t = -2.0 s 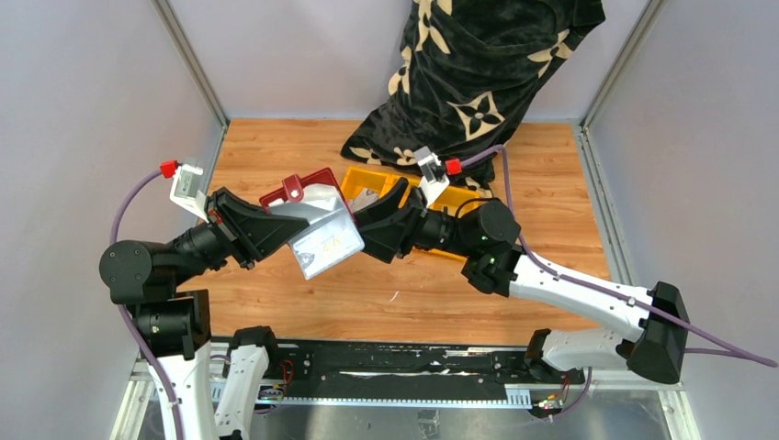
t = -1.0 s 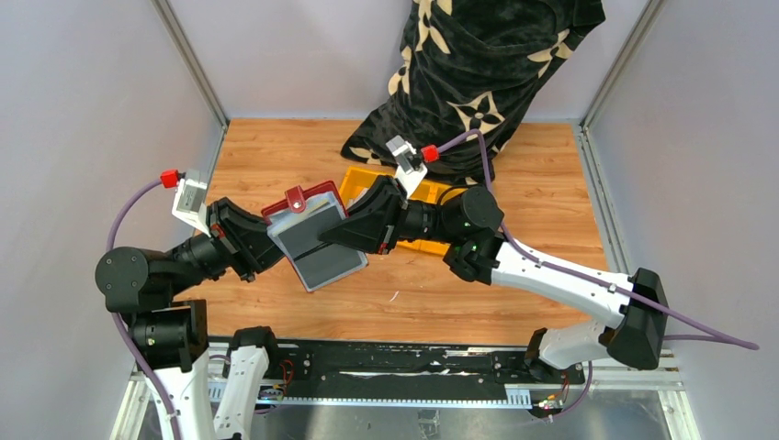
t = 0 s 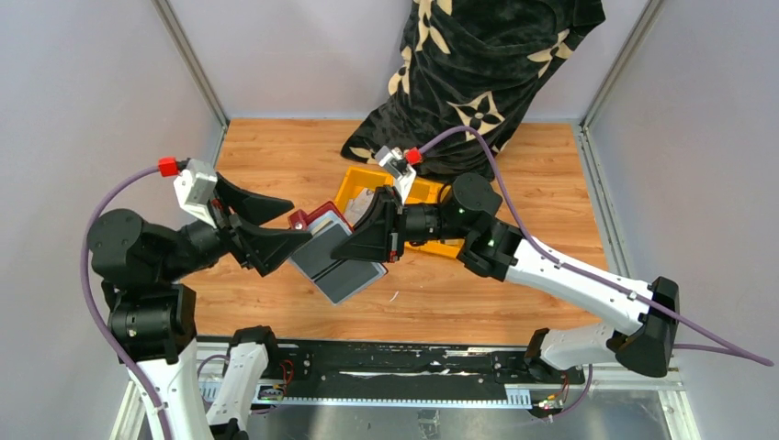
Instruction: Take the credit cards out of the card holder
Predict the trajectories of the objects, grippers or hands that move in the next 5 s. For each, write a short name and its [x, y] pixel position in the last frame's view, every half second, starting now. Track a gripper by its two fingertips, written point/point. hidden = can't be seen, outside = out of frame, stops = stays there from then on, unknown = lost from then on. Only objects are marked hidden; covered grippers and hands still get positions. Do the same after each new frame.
red card holder with grey sleeves: [337, 253] [326, 251] [324, 248] [325, 248] [324, 254] [322, 259] [318, 243] [314, 235] [311, 231] [308, 230] [305, 231]
robot's left gripper: [293, 203]/[311, 231] [308, 239]/[315, 254] [313, 241]/[313, 242] [312, 228]/[315, 236] [315, 237]/[318, 245] [319, 253]/[319, 254] [318, 239]/[318, 240] [313, 222]/[314, 223] [312, 220]/[312, 220] stops
robot's right gripper: [331, 251]/[331, 249] [315, 251]/[315, 249] [330, 259]/[327, 252] [338, 260]/[337, 258] [338, 264]/[337, 262] [340, 269]/[337, 263] [358, 240]/[360, 213] [338, 241]/[339, 225] [319, 249]/[318, 238] [309, 242]/[309, 239] [308, 241]/[308, 241]

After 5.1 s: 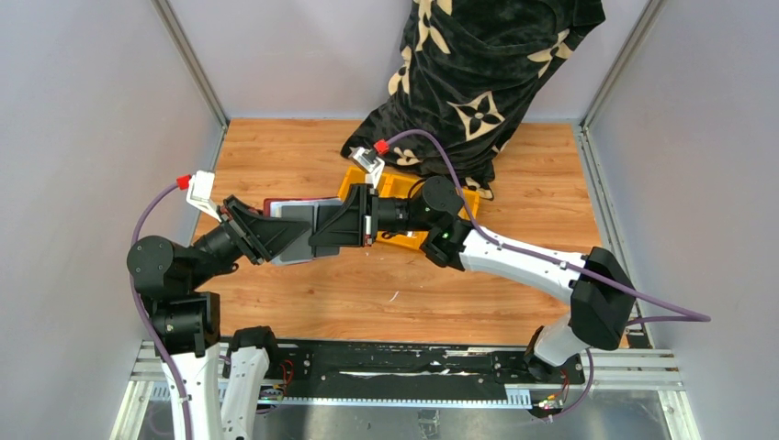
robot's right gripper: [309, 241]/[308, 241] [314, 245]/[314, 245] [320, 246]/[320, 246] [327, 246]/[324, 244] [320, 241]/[316, 239] [310, 244]/[308, 242] [308, 245]/[308, 245] [316, 248]/[316, 248] [325, 247]/[325, 247] [328, 242]/[324, 241] [323, 240]/[323, 239]

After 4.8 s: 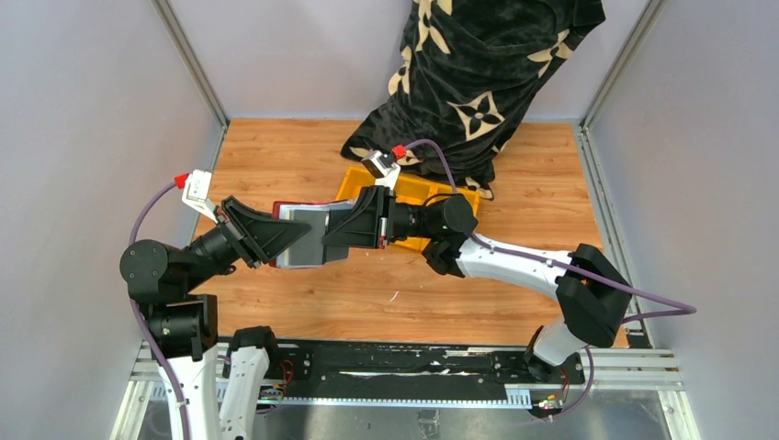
robot's right gripper: [323, 240]/[322, 240] [324, 240]/[324, 240] [328, 240]/[328, 240] [331, 240]/[330, 240] [331, 239]/[331, 239] [342, 231]/[342, 231] [340, 241]/[335, 239] [325, 244]/[320, 241] [317, 244]/[317, 244] [329, 243]/[329, 243] [335, 242]/[335, 242]

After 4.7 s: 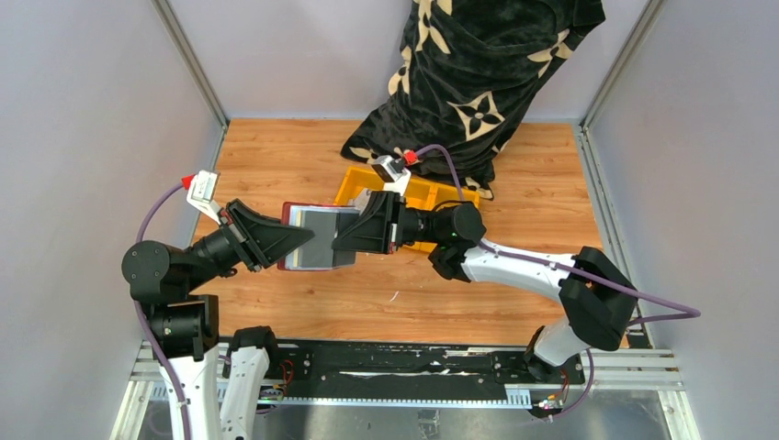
black credit card: hidden hidden hidden hidden hidden [354, 242] [352, 241] [350, 242] [349, 240] [361, 230] [388, 207]
robot's right gripper: [332, 243]/[332, 243] [339, 240]/[334, 239] [333, 240]/[332, 240] [335, 239]/[335, 239] [340, 239]/[340, 239] [343, 240]/[342, 239] [342, 240]/[342, 240] [350, 243]/[350, 243] [345, 247]/[339, 245] [350, 240]/[350, 240] [411, 200]/[411, 200]

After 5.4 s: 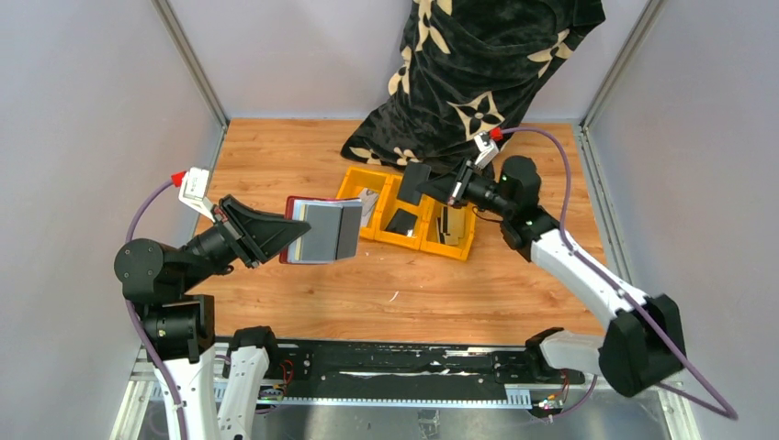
red card holder with grey sleeves: [321, 230] [321, 230] [321, 230] [321, 231] [324, 237] [325, 256] [333, 264] [332, 247] [327, 240] stops
black credit card: [414, 184] [401, 208] [403, 213] [405, 219] [405, 221] [405, 221] [405, 221] hidden hidden hidden hidden
robot's left gripper: [308, 220]/[308, 221] [307, 219]/[307, 220] [307, 219]/[307, 220] [307, 219]/[307, 220] [309, 226]/[310, 227] [316, 251]/[316, 253] [316, 255]/[317, 260] [311, 243]/[318, 258] [313, 243]/[314, 246] [316, 252]/[316, 253] [316, 258]/[319, 264]
robot's right gripper: [418, 186]/[418, 186] [399, 206]/[399, 206] [395, 212]/[402, 214] [381, 190]/[403, 190] [378, 203]/[380, 167] [336, 263]/[322, 223] [324, 265]/[323, 264] [340, 231]/[340, 230] [327, 234]/[327, 233] [325, 251]/[322, 236] [328, 254]/[328, 253]

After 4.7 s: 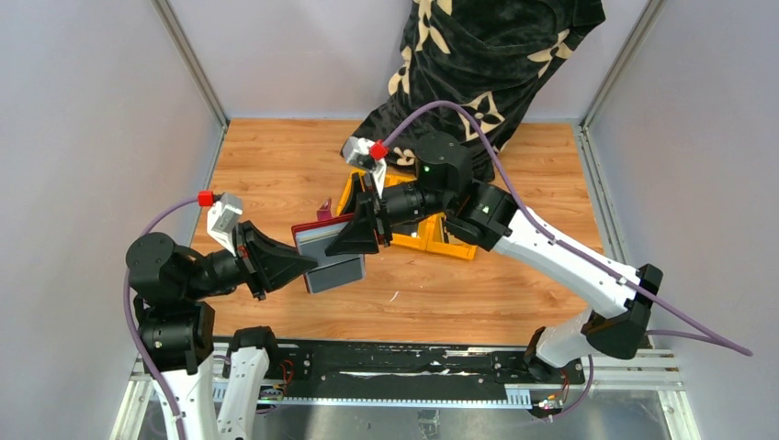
red card holder with grey sleeves: [329, 253] [328, 235] [327, 218] [326, 214] [323, 212] [318, 214] [315, 230] [319, 248] [322, 255] [325, 259] [320, 254]
robot's left gripper: [317, 257]/[317, 258] [313, 250]/[321, 270] [313, 240]/[319, 257] [305, 233]/[306, 234] [306, 223]/[309, 227] [305, 224]/[306, 225] [298, 232]/[301, 235] [302, 248]/[305, 252] [306, 255]/[308, 259] [305, 255]/[313, 267] [313, 263]/[319, 278]
robot's right gripper: [325, 252]/[323, 242] [328, 248]/[328, 247] [335, 215]/[335, 214] [336, 208]/[336, 207] [332, 207]/[333, 206] [332, 211]/[333, 206] [352, 221]/[364, 190] [339, 238]/[343, 196] [331, 261]/[327, 236] [326, 255]/[326, 254] [330, 256]/[330, 255]

